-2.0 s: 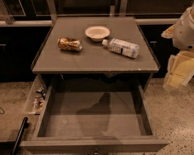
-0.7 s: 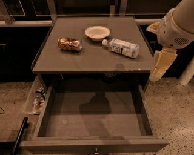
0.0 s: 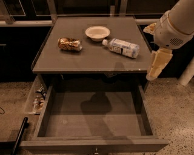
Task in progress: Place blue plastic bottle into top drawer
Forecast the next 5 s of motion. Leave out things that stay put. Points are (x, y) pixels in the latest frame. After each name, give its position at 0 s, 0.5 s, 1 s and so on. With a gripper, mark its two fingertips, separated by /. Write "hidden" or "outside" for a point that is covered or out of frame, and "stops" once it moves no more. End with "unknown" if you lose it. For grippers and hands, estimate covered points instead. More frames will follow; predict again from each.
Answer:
robot gripper: (149, 79)/(144, 31) (142, 73)/(138, 31) (139, 71)/(135, 31) (137, 70)/(134, 30) (132, 67)/(132, 29) (128, 63)/(129, 28) (123, 61)/(127, 31) (121, 58)/(126, 33) (119, 58)/(126, 34) (119, 59)/(125, 36) (118, 59)/(124, 38)

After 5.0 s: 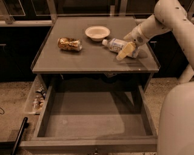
clear plastic bottle with blue label: (122, 48) (122, 48) (122, 48) (122, 49) (123, 54) (127, 65) (130, 78) (132, 88) (130, 93) (126, 96) (119, 97)
robot gripper: (118, 59)/(124, 38) (118, 56)/(123, 40) (118, 53)/(122, 41) (120, 54)/(123, 42) (121, 60)/(124, 46) (125, 72)/(126, 56) (130, 86)/(130, 69) (132, 97)/(132, 79) (130, 102)/(129, 84) (125, 105)/(125, 88) (117, 105)/(119, 90)

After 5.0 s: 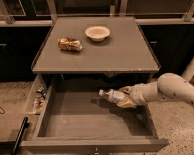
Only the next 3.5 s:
clear plastic bottle with blue label: (119, 97) (116, 101) (115, 102) (115, 102) stops
robot gripper: (117, 105)/(119, 90) (114, 107)/(117, 93) (113, 108)/(116, 94) (113, 110)/(116, 94) (116, 115)/(117, 90) (121, 121)/(122, 85) (129, 123)/(129, 82) (139, 119)/(136, 72)

